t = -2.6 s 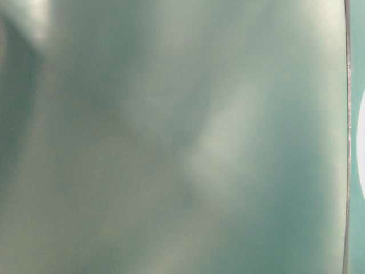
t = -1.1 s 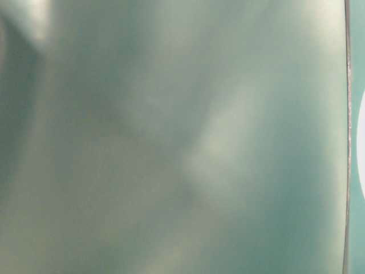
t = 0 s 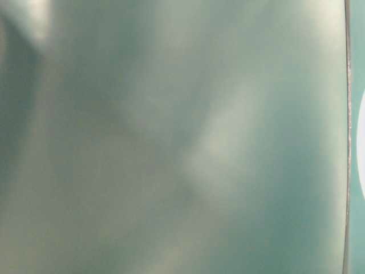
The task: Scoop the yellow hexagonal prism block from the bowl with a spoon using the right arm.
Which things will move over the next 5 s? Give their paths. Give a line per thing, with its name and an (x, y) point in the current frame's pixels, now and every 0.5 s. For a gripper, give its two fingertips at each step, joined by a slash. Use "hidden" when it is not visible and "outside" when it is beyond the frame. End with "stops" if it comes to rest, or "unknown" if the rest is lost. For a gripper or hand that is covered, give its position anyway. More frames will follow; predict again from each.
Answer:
red plastic spoon: hidden hidden hidden hidden (364, 45) (338, 48) (326, 62) (335, 67) (343, 64) (349, 70) (355, 78)
robot's right gripper: outside outside outside outside outside outside (291, 34)/(297, 43) (317, 56)/(316, 60) (327, 64)/(323, 67) (355, 73)/(347, 75) outside/(363, 84)

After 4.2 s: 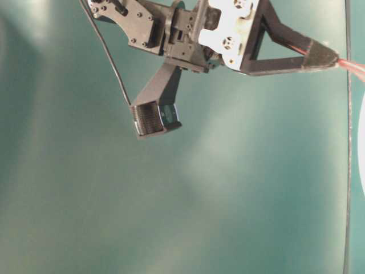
red plastic spoon: (346, 64) (351, 73) (357, 82) (360, 99) (360, 133) (344, 124) (341, 101) (359, 77) hidden hidden (335, 153)
robot's right gripper: (338, 67)/(333, 71) (364, 79)/(355, 81) outside outside (364, 144)/(354, 139) (297, 125)/(295, 121) (311, 95)/(309, 91) (350, 85)/(342, 81) outside outside (334, 154)/(329, 144)

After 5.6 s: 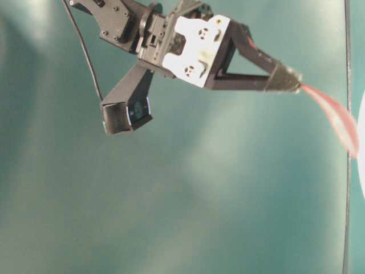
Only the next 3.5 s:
red plastic spoon: (323, 102) (353, 77) hidden hidden hidden hidden (341, 148) (291, 132)
yellow hexagonal prism block: hidden hidden hidden hidden hidden hidden (356, 199) (296, 170)
robot's right gripper: (296, 97)/(296, 91) (344, 79)/(337, 74) (363, 75)/(354, 69) outside outside outside/(358, 140) (353, 149)/(346, 137) (254, 121)/(259, 115)

